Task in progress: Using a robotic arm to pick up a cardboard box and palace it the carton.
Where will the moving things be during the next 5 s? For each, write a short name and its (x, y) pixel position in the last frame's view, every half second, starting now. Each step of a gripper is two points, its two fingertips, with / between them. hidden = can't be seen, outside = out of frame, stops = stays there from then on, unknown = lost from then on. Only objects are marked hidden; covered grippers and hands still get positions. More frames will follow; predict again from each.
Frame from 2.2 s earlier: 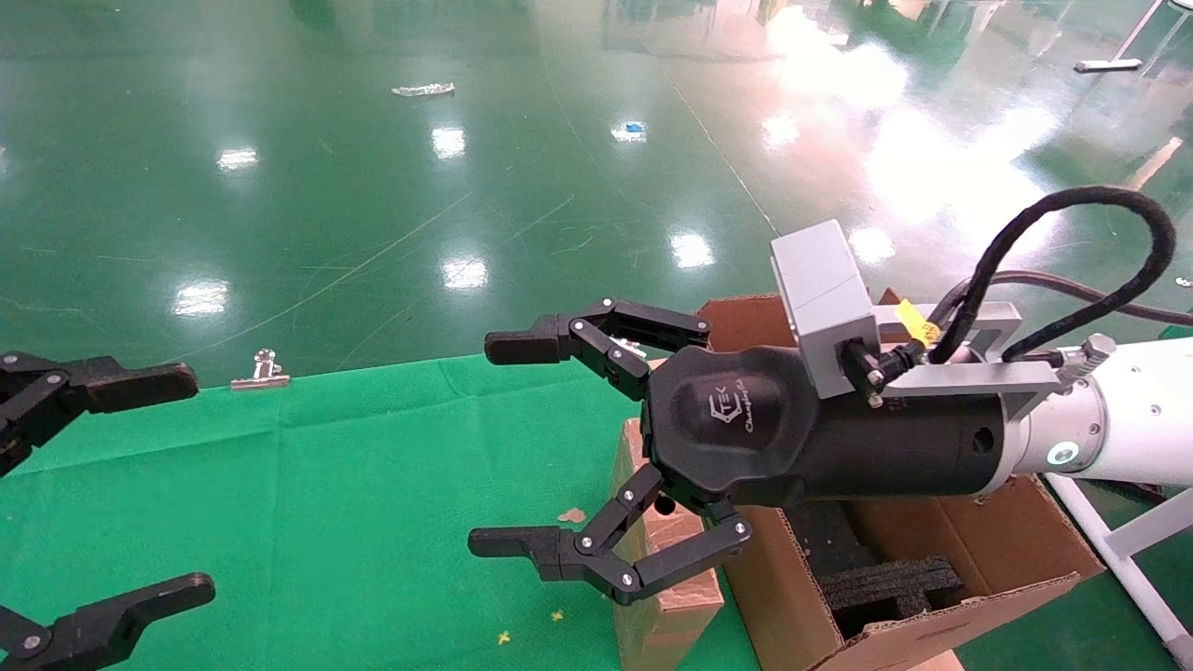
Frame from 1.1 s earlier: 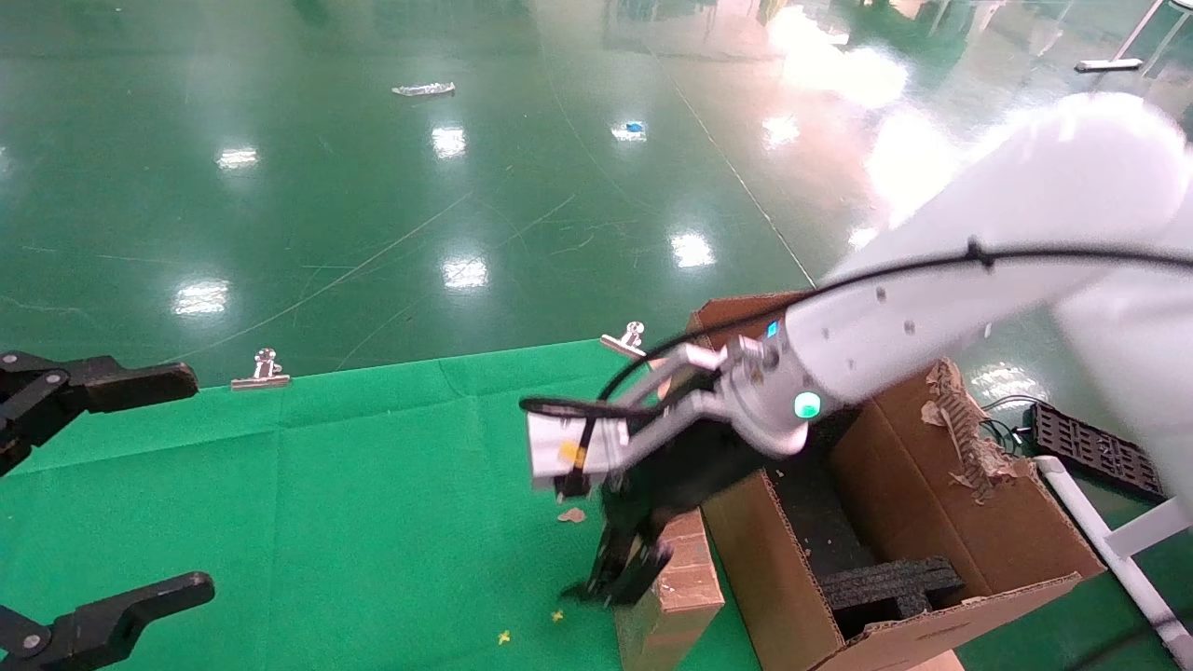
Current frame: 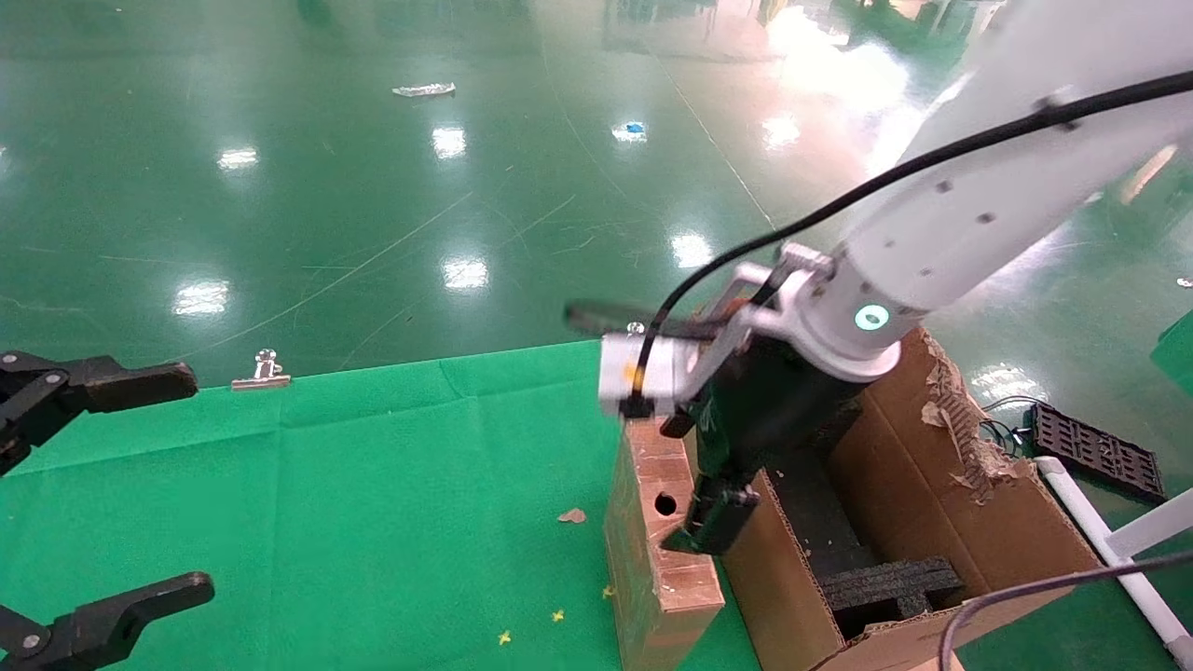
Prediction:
small brown cardboard box: (660, 544) (660, 544) (660, 544) (664, 544) (671, 542) (653, 401) (783, 134) (938, 347) (941, 445) (922, 461) (900, 478)
robot's left gripper: outside/(42, 471) outside/(42, 471) outside/(42, 471) outside/(45, 472) (70, 654)/(63, 483) (97, 598)/(92, 515) (104, 563)/(102, 542) (104, 558)/(103, 548) (103, 569)/(101, 538) (93, 612)/(86, 506) (64, 663)/(57, 479)
robot's right gripper: (672, 542)/(672, 455) (656, 527)/(703, 474) (631, 548)/(682, 501) (639, 570)/(686, 520) (661, 578)/(695, 537) (658, 490)/(671, 469) (776, 238)/(786, 228) (922, 342)/(933, 337) (947, 437)/(959, 435) (931, 467)/(943, 464) (901, 495)/(912, 493)

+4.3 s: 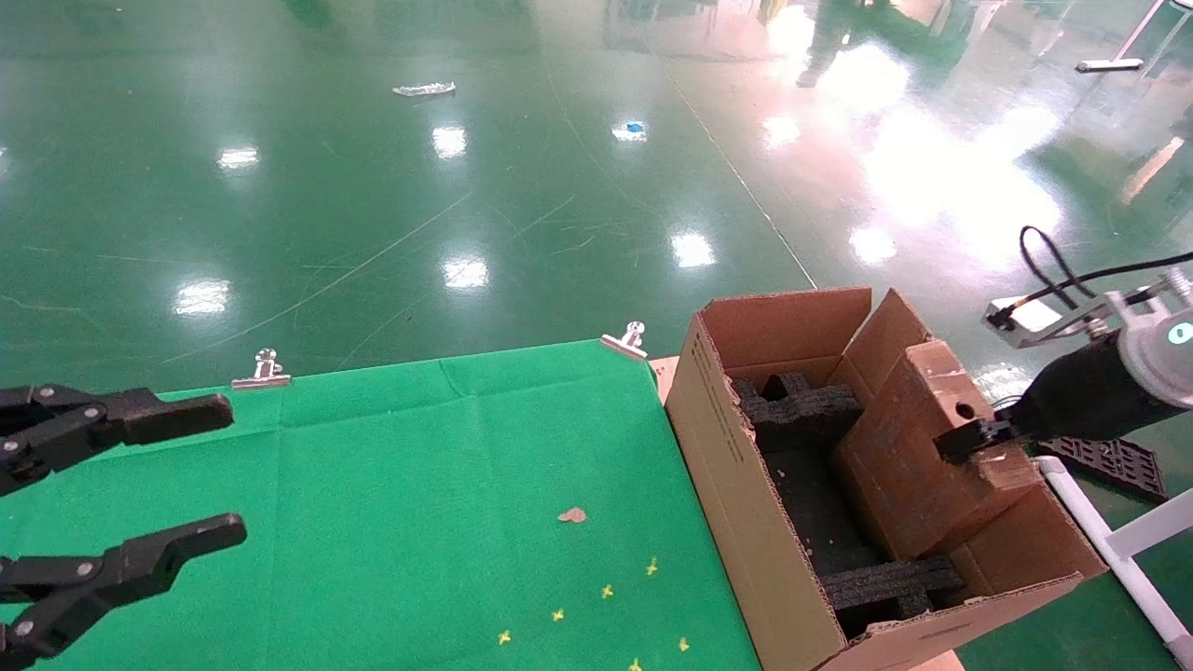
small brown cardboard box: (934, 453) (904, 473) (893, 485) (896, 486) (879, 500) (862, 503) stops
robot's left gripper: (100, 591)/(95, 520) (76, 645)/(68, 487) outside/(46, 473) stops
robot's right gripper: (943, 454)/(955, 451) (910, 485)/(921, 482) (897, 505)/(908, 502) (899, 507)/(914, 502) (890, 504)/(923, 494) (875, 469)/(924, 455) (879, 286)/(934, 265) (855, 218)/(907, 191) (719, 262)/(759, 223) (612, 323)/(641, 265) (537, 410)/(556, 317)

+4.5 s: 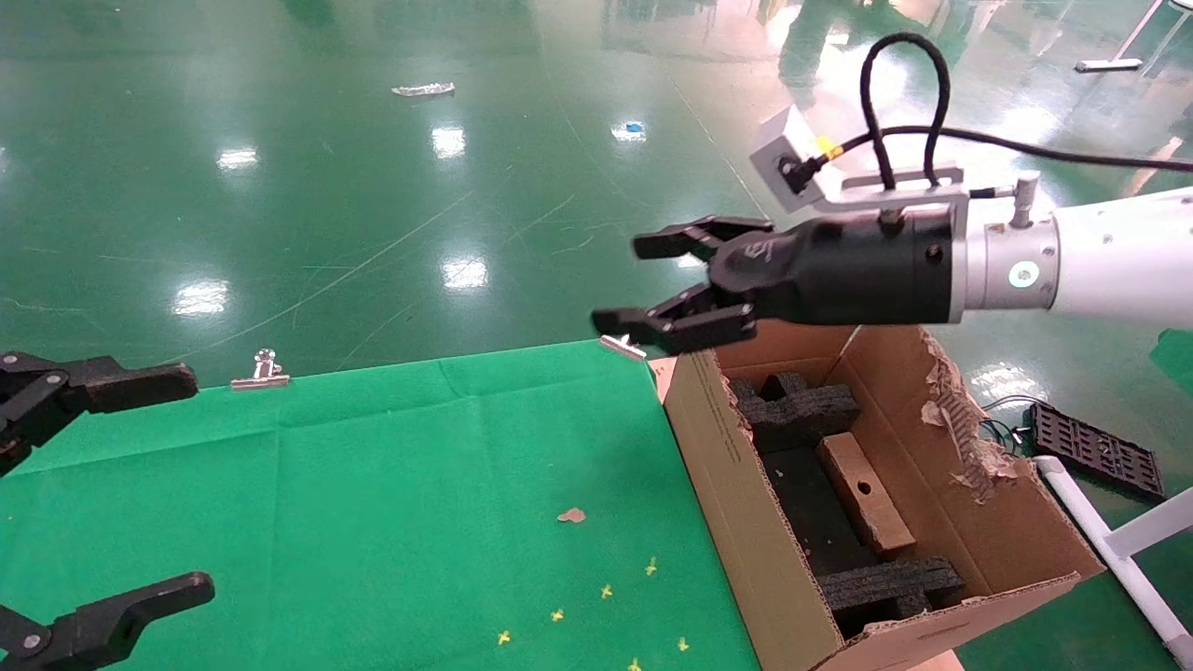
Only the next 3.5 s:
robot's right gripper: (612, 323)/(641, 265) (537, 410)/(556, 317) (498, 538)/(504, 389) (496, 556)/(500, 399) (497, 547)/(502, 394) stops

